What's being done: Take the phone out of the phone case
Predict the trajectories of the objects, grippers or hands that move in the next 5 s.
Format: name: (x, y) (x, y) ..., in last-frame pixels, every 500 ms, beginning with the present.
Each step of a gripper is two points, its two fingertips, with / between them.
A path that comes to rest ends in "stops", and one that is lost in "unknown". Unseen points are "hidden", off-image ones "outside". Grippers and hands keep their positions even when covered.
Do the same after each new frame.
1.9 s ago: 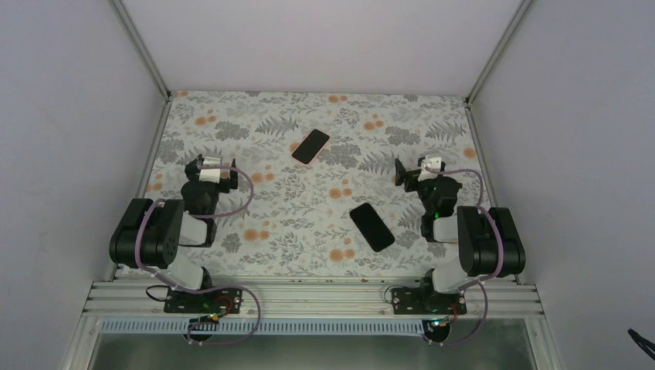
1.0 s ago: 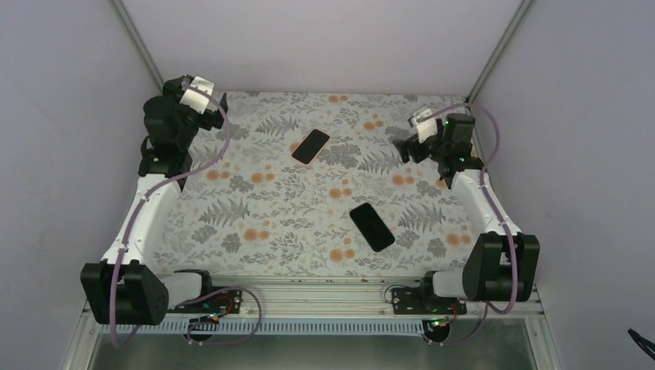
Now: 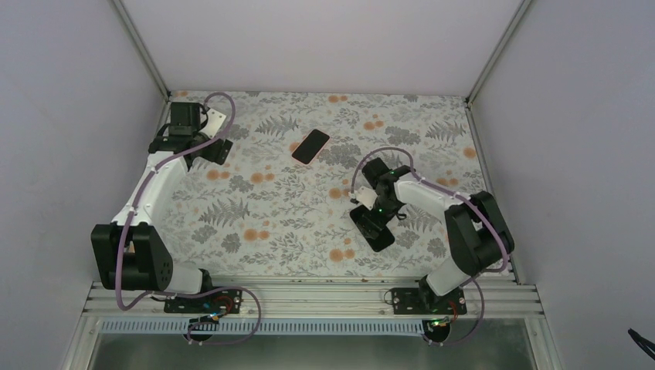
black phone with teal edge: (372, 227) (372, 227) (370, 225) (337, 189) (308, 178) (297, 177) (293, 177) (289, 180) stops
black phone case: (372, 227) (372, 227) (370, 225) (337, 189) (308, 178) (297, 177) (293, 177) (289, 180) stops
robot's left gripper: (196, 132)/(226, 147) (197, 143)/(227, 157) (206, 147)/(234, 161) (264, 151)/(279, 163) (279, 162)/(292, 168) (287, 165)/(288, 166) (287, 169)/(287, 170) (278, 170)/(278, 173) stops
robot's right gripper: (365, 235)/(383, 215) (364, 240)/(381, 218) (365, 235)/(379, 216) (335, 196)/(348, 173) (305, 187)/(316, 162) (293, 185)/(304, 160) (317, 179)/(334, 149) (326, 188)/(340, 160) (320, 187)/(332, 160) (319, 188)/(331, 162) (319, 181)/(331, 157)

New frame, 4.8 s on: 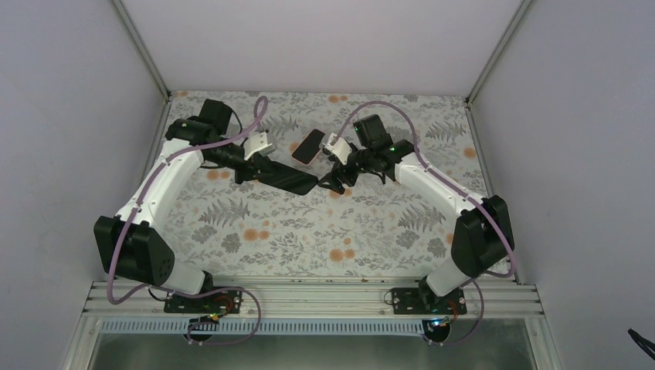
black phone with teal edge: (289, 178) (287, 188) (287, 185) (287, 183) (288, 184) (289, 185) (289, 185) (289, 186) (289, 186) (287, 189) (284, 190)
black phone case: (289, 178) (287, 188) (287, 185) (287, 183) (288, 184) (289, 185) (289, 185) (289, 186) (289, 186) (287, 189) (284, 190)
robot's right gripper: (320, 183)/(332, 158) (324, 167)/(337, 144) (331, 178)/(342, 153) (325, 192)/(332, 167) (321, 186)/(329, 161) (320, 187)/(327, 162) (320, 187)/(326, 164) (320, 190)/(327, 166) (320, 190)/(326, 167) (319, 190)/(325, 168) (313, 190)/(321, 166)

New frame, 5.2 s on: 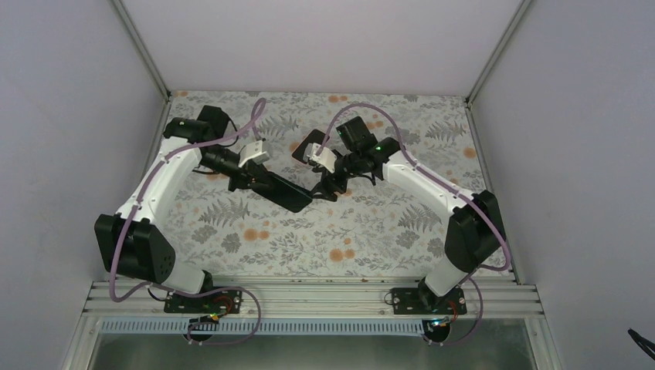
black phone with teal edge: (283, 191) (277, 187) (281, 175) (283, 172) (278, 183) (312, 92) (311, 90) (310, 87) (308, 83) (308, 76) (310, 75)
black phone case: (283, 191) (277, 187) (281, 175) (283, 172) (278, 183) (312, 92) (311, 90) (310, 87) (308, 83) (308, 76) (310, 75)
robot's left gripper: (275, 182)/(275, 185) (271, 171)/(271, 173) (277, 166)/(277, 169) (277, 158)/(279, 160) (259, 100)/(279, 133) (238, 86)/(270, 121) (284, 87)/(308, 117) (297, 90)/(320, 119) (295, 88)/(318, 115) (291, 84)/(315, 106) (291, 88)/(309, 98)
robot's right gripper: (308, 196)/(313, 171) (296, 195)/(294, 171) (293, 178)/(291, 157) (292, 170)/(292, 168) (292, 184)/(292, 183) (320, 101)/(321, 101) (318, 101)/(319, 101) (316, 100)/(317, 100) (314, 97)/(315, 97) stops

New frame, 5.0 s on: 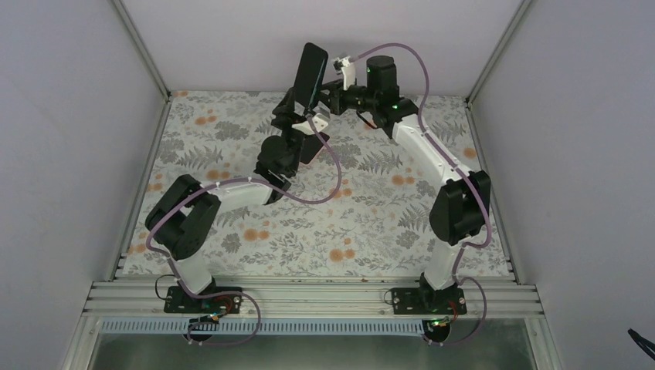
black phone with teal edge: (310, 75) (310, 76) (309, 80) (309, 82) (310, 82) (298, 78) (243, 81) (194, 146) (202, 170) (214, 176) (215, 178)
black phone case: (310, 75) (311, 76) (310, 80) (310, 82) (311, 82) (324, 93) (364, 134) (386, 167) (415, 173) stops
robot's left gripper: (291, 87)/(309, 97) (285, 88)/(304, 95) (288, 93)/(303, 99) (298, 97)/(303, 100) (300, 99)/(302, 100) (294, 93)/(296, 94) (222, 94)/(223, 95) (187, 151)/(188, 152) (194, 170)/(196, 174) (206, 164)/(214, 194) (215, 116)/(234, 147)
robot's right gripper: (312, 95)/(312, 94) (312, 101)/(313, 100) (311, 104)/(311, 103) (311, 105)/(312, 105) (311, 106)/(311, 105) (328, 96)/(329, 95) (371, 150)/(372, 150) (398, 176)/(399, 176) (429, 185)/(441, 187) (458, 176)/(489, 167) (436, 137)/(468, 120)

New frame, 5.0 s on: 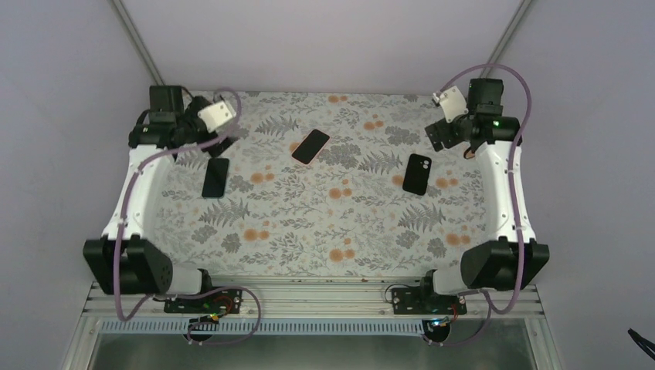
phone in pink case: (310, 146) (310, 146) (314, 149) (319, 153) (325, 156) (333, 155) (333, 155) (333, 155) (332, 155) (332, 157) (330, 164)
robot's left gripper: (217, 110)/(236, 139) (250, 106)/(272, 123) (262, 124)/(282, 140) (283, 130)/(301, 148) (317, 161)/(330, 181) (292, 123)/(307, 149) (224, 94)/(251, 122) (187, 114)/(218, 138) (190, 121)/(221, 144) (193, 120)/(224, 144) (226, 130)/(248, 150)
robot's right gripper: (431, 134)/(464, 117) (401, 151)/(430, 139) (400, 147)/(430, 134) (400, 147)/(430, 134) (401, 147)/(431, 134) (391, 157)/(413, 136) (346, 154)/(358, 133) (325, 164)/(338, 143) (325, 167)/(337, 146) (328, 168)/(341, 148) (336, 179)/(345, 162)

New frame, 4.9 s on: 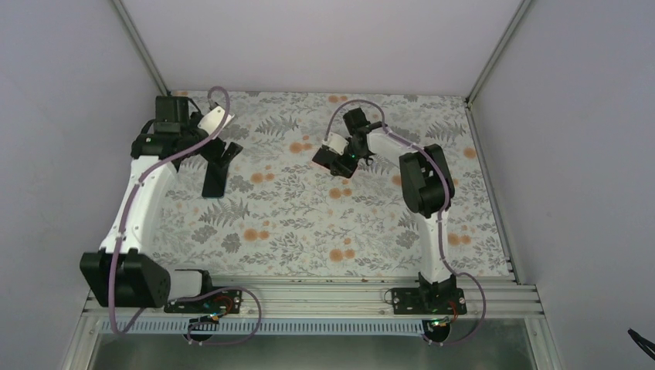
phone in pink case: (335, 162) (312, 170) (284, 156) (277, 153) (272, 146) (293, 161) (305, 176) (309, 190) (310, 180) stops
robot's left gripper: (215, 126)/(241, 148) (259, 140)/(270, 147) (266, 152)/(272, 152) (269, 155)/(269, 155) (263, 147)/(264, 148) (287, 161)/(287, 164) (291, 168)/(291, 171) (300, 187)/(299, 190) (301, 179)/(301, 182) stops
robot's right gripper: (333, 174)/(342, 158) (307, 184)/(314, 161) (283, 172)/(290, 148) (277, 169)/(284, 144) (296, 171)/(303, 139) (321, 177)/(323, 150) (325, 184)/(326, 157) (346, 120)/(358, 99) (351, 164)/(357, 139) (341, 184)/(343, 155) (338, 190)/(340, 161)

